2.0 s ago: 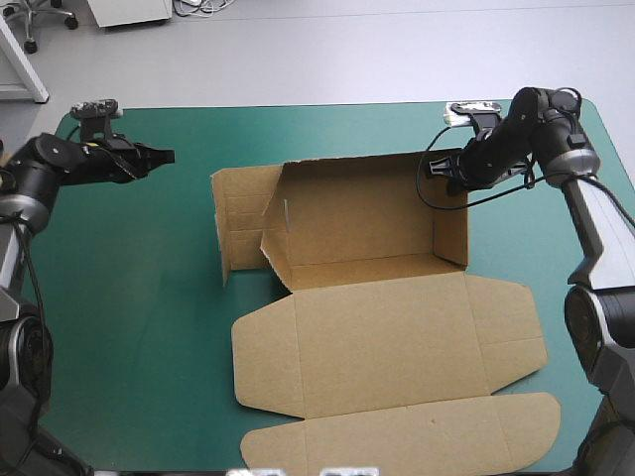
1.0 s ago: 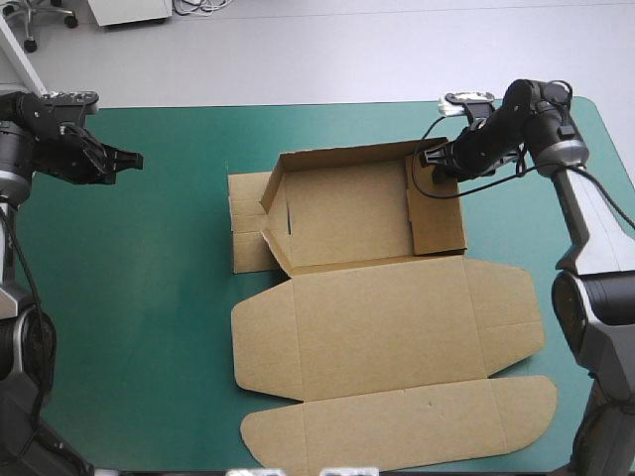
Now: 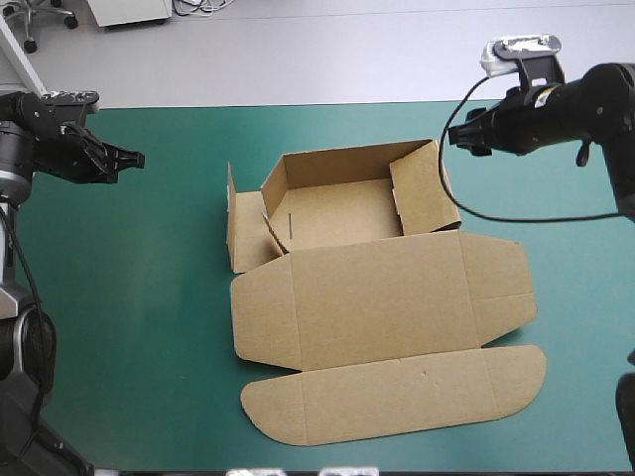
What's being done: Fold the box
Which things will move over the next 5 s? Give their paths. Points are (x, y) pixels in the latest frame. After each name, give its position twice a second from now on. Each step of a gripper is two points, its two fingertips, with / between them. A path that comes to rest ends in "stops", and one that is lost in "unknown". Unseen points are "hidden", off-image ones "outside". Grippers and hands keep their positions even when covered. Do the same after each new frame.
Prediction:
brown cardboard box: (377, 293) (377, 293) (377, 293) (377, 291) (377, 291) (379, 292) (379, 292) (374, 223) (363, 196) (354, 184) (352, 182)
left gripper: (141, 158)/(141, 166) (141, 158)/(141, 166) (141, 158)/(141, 166) (141, 158)/(141, 166) (141, 158)/(141, 166) (141, 158)/(141, 166) (141, 158)/(141, 166) (124, 146)/(122, 154) (148, 151)/(147, 158) (189, 133)/(189, 140) (221, 110)/(221, 117)
right gripper: (456, 145)/(470, 150) (440, 212)/(451, 217) (420, 212)/(432, 216) (417, 195)/(431, 199) (414, 194)/(437, 194) (422, 196)/(436, 195) (425, 196)/(435, 195) (437, 132)/(446, 133) (436, 102)/(445, 103) (433, 90)/(442, 92) (431, 90)/(440, 92)

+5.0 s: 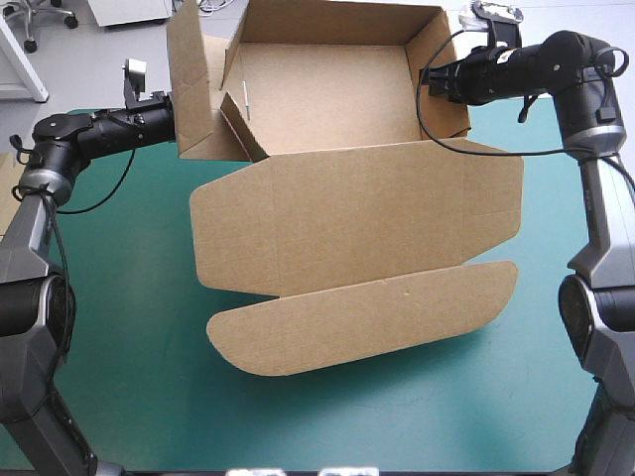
brown cardboard box: (352, 181) (358, 183) (367, 180) (375, 181) (382, 186) (380, 186) (373, 192) (366, 199) (359, 206) (346, 216) (339, 231)
left gripper: (220, 110)/(220, 117) (229, 97)/(230, 102) (249, 84)/(250, 90) (268, 76)/(269, 83) (278, 75)/(279, 82) (276, 77)/(276, 84) (276, 89)/(272, 95) (275, 102)/(268, 107) (275, 115)/(264, 118) (266, 125)/(251, 127) (265, 139)/(252, 140)
right gripper: (431, 90)/(440, 92) (431, 94)/(440, 96) (442, 91)/(451, 93) (446, 91)/(455, 93) (449, 94)/(458, 96) (449, 94)/(458, 96) (441, 100)/(450, 101) (433, 105)/(442, 106) (424, 110)/(434, 111) (411, 120)/(420, 121) (407, 140)/(417, 140)

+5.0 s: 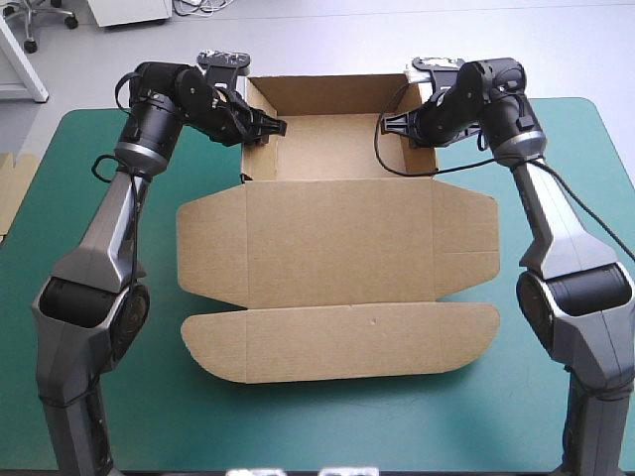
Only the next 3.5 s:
brown cardboard box: (338, 230) (352, 250) (346, 258) (339, 266) (339, 266) (339, 267) (336, 269) (334, 271)
left gripper: (265, 138)/(252, 139) (269, 165)/(255, 167) (267, 178)/(253, 180) (266, 185)/(252, 187) (267, 186)/(253, 188) (268, 186)/(254, 188) (276, 182)/(254, 183) (281, 179)/(254, 179)
right gripper: (407, 140)/(417, 140) (405, 153)/(415, 152) (400, 166)/(410, 165) (396, 175)/(406, 174) (396, 176)/(406, 175) (397, 177)/(407, 177) (393, 176)/(412, 177) (391, 176)/(416, 177)

